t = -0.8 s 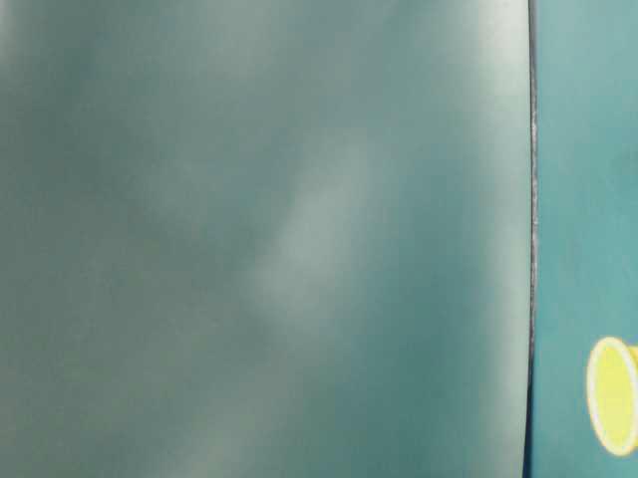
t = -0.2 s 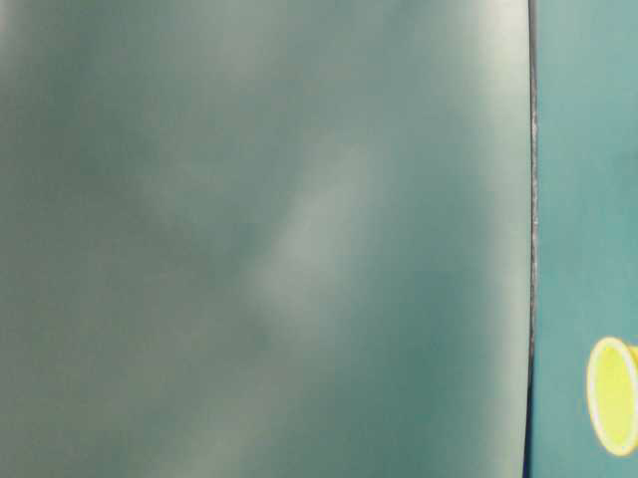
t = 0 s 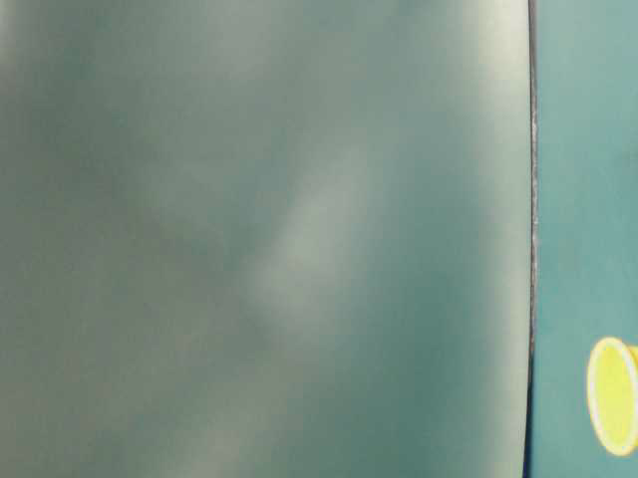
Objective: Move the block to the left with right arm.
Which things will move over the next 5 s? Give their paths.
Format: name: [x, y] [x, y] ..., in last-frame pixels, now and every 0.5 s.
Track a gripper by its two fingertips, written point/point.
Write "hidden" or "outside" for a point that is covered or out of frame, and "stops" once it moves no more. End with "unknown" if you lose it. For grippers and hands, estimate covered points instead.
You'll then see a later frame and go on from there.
orange block: hidden hidden hidden hidden hidden [445, 278] [325, 412] hidden hidden hidden hidden
robot's right gripper: outside [321, 33]/[331, 59] [548, 133]/[505, 146] outside/[610, 148] outside/[606, 150] [385, 269]/[374, 258] outside/[289, 461] outside outside outside outside

